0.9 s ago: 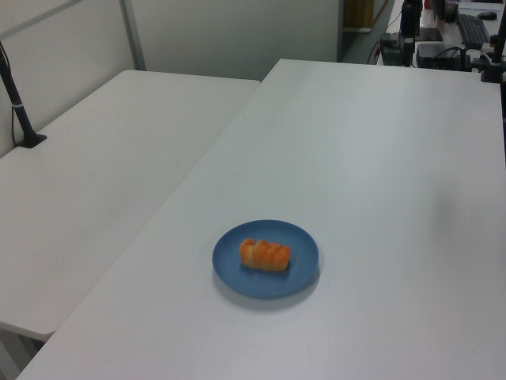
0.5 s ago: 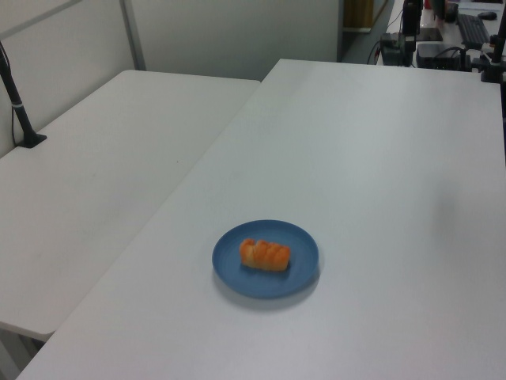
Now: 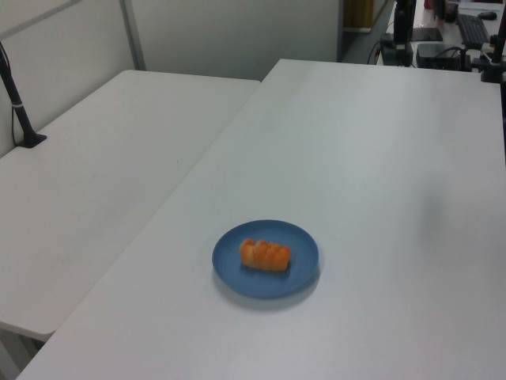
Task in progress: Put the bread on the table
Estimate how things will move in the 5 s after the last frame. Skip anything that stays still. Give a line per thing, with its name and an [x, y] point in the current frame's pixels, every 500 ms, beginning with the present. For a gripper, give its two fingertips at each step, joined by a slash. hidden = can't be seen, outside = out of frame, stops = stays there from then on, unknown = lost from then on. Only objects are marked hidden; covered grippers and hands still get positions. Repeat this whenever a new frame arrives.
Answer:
golden bread roll: [265, 255] [265, 255] [265, 255] [265, 255] [265, 255] [265, 255] [265, 255] [265, 253] [262, 250] [266, 224] [287, 177]
gripper: [405, 44]/[401, 60] [370, 78]/[362, 95] [331, 121]/[320, 140] [300, 167]/[292, 191] [287, 199]/[276, 225] [276, 227]/[261, 252] [273, 234]/[258, 259] [269, 243]/[260, 258] [263, 247]/[260, 251] [264, 224]/[261, 228] [283, 179]/[280, 183]

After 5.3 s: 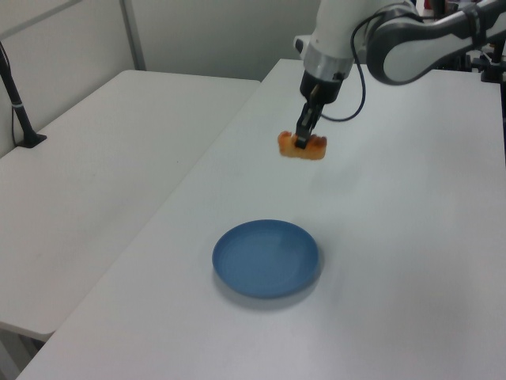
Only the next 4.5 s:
golden bread roll: [302, 146] [352, 132] [402, 115] [433, 106] [435, 111] [427, 118] stops
gripper: [302, 144]/[300, 148] [351, 129]/[350, 133] [402, 113]/[401, 117] [440, 98]/[439, 101] [436, 111]/[436, 114] [429, 110]/[426, 121] [429, 100]/[425, 114] [397, 78]/[388, 91] [380, 71]/[373, 87] [409, 48]/[403, 64]

